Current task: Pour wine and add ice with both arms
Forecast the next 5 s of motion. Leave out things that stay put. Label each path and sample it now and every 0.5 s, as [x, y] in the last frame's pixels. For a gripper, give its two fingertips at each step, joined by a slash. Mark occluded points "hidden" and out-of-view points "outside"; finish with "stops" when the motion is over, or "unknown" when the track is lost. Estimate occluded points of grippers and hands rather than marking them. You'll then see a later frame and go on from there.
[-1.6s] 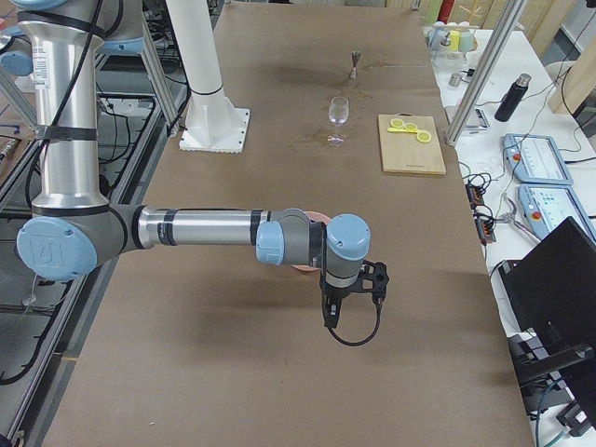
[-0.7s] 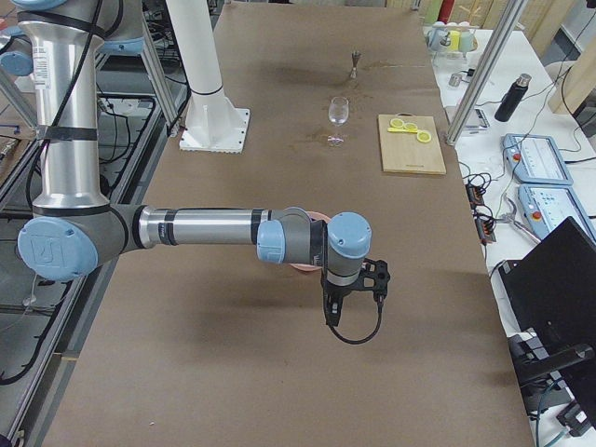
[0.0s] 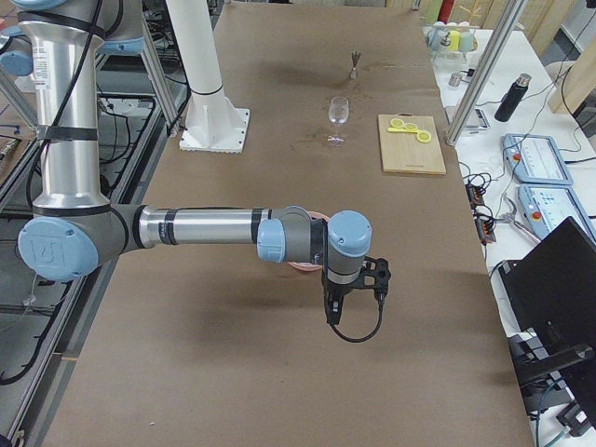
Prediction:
robot's left gripper: outside/[336, 1] outside outside/[341, 1] [342, 1]/[340, 9] [337, 16]/[337, 25] [331, 33]/[332, 42] [331, 44]/[333, 54] [339, 52]/[341, 63] [343, 56]/[345, 68] [343, 64]/[345, 76] [343, 64]/[346, 75]

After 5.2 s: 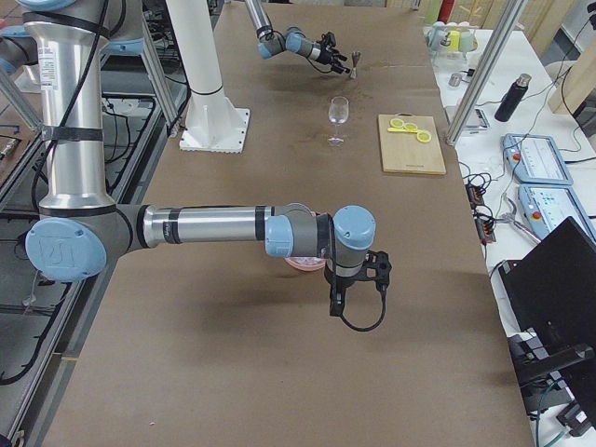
steel jigger: [355, 64] [355, 64] [355, 64] [355, 64] [355, 64] [355, 62] [356, 61] [357, 53] [357, 46] [354, 46] [344, 55]
robot's left gripper: [343, 64]/[346, 75] [344, 65]/[347, 76] [348, 63]/[352, 74] [353, 63]/[357, 74] [354, 64]/[357, 75] [356, 66]/[358, 73] [357, 68]/[358, 70] [360, 61]/[361, 63] [360, 52]/[361, 54] [358, 53]/[359, 55] [351, 58]/[351, 60]

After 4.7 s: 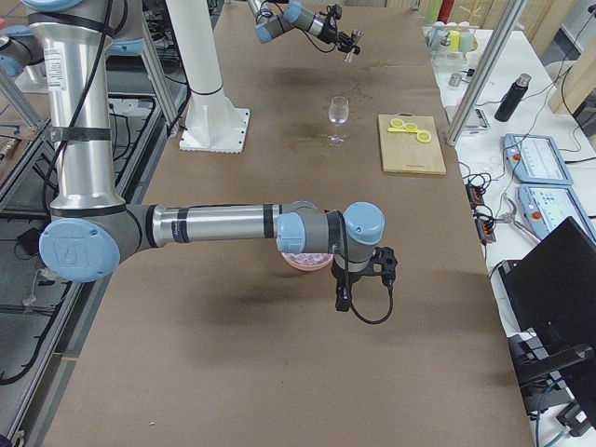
steel jigger: [353, 47] [340, 59] [327, 71] [319, 77] [317, 79] [321, 81] [324, 83] [323, 82] [322, 81] [325, 81] [328, 81]
robot's left gripper: [356, 54]/[357, 57] [347, 64]/[346, 66] [330, 82]/[329, 84] [321, 90]/[319, 93] [320, 91]/[318, 93] [327, 90]/[325, 92] [326, 95]/[324, 98] [323, 94]/[321, 96] [322, 92]/[320, 95] [325, 93]/[323, 95] [327, 91]/[325, 94]
robot's right gripper: [340, 275]/[340, 307] [343, 271]/[344, 302] [347, 265]/[348, 295] [347, 265]/[347, 295] [346, 266]/[346, 297] stops

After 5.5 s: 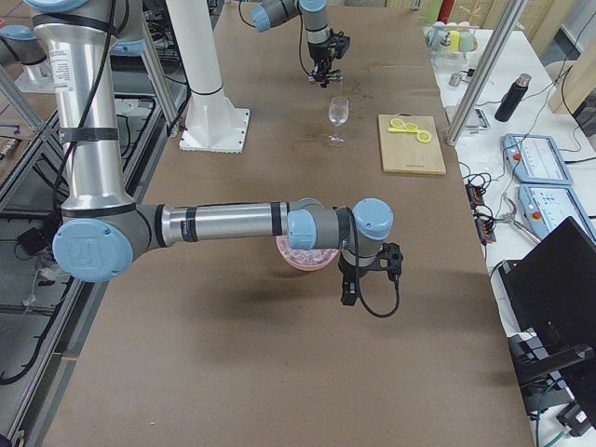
steel jigger: [325, 77] [325, 76] [326, 75] [327, 72] [331, 64] [335, 57] [341, 49] [350, 41] [345, 43] [337, 53] [330, 63]
robot's left gripper: [324, 88]/[322, 91] [322, 87]/[320, 90] [322, 83]/[320, 87] [324, 80]/[322, 84] [323, 80]/[321, 84] [329, 74]/[327, 77] [343, 56]/[342, 59] [354, 48]/[353, 51] [350, 47]/[350, 49] [336, 66]/[336, 68] [334, 70]/[335, 72]

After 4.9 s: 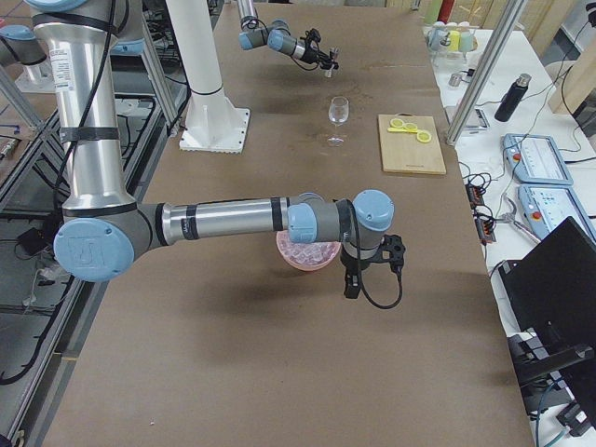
steel jigger: [331, 62] [328, 68] [326, 73] stops
robot's left gripper: [334, 69]/[335, 71] [332, 75]/[332, 77] [329, 78]/[330, 81] [326, 77]/[329, 85] [325, 71]/[328, 81] [323, 61]/[325, 72] [319, 56]/[321, 65] [323, 50]/[322, 60] [338, 34]/[335, 44] [350, 21]/[347, 33] [359, 9]/[358, 21]
robot's right gripper: [348, 264]/[348, 294] [348, 264]/[348, 294] [348, 264]/[349, 294] [348, 264]/[348, 294] [348, 264]/[349, 294] [348, 261]/[349, 291] [347, 254]/[349, 284] [347, 249]/[350, 279] [343, 227]/[348, 255] [329, 209]/[337, 233] [319, 217]/[327, 240]

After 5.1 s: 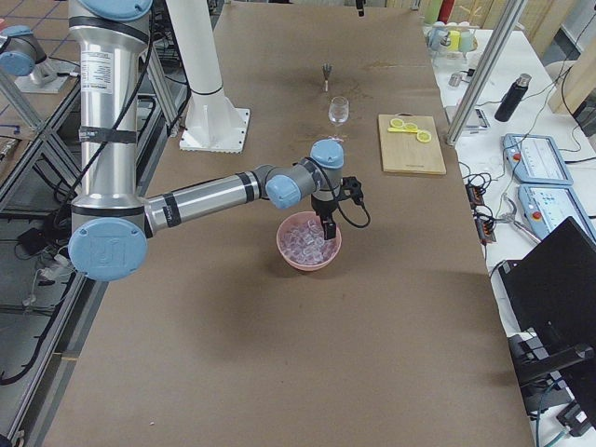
clear ice cube: [315, 245] [315, 245] [315, 244] [321, 233] [328, 216] [339, 171] [350, 126] [341, 107] [335, 101] stops
robot's left gripper: [360, 9]/[358, 20] [359, 9]/[357, 20] [359, 9]/[358, 20] [359, 9]/[358, 20] [359, 7]/[358, 19] outside/[362, 5] outside stops
robot's right gripper: [318, 218]/[326, 240] [309, 224]/[317, 245] [307, 232]/[312, 245] [311, 234]/[313, 240] [324, 214]/[326, 219] [348, 158]/[349, 164] [349, 111]/[349, 116] [343, 99]/[342, 105] [337, 97]/[336, 102] stops

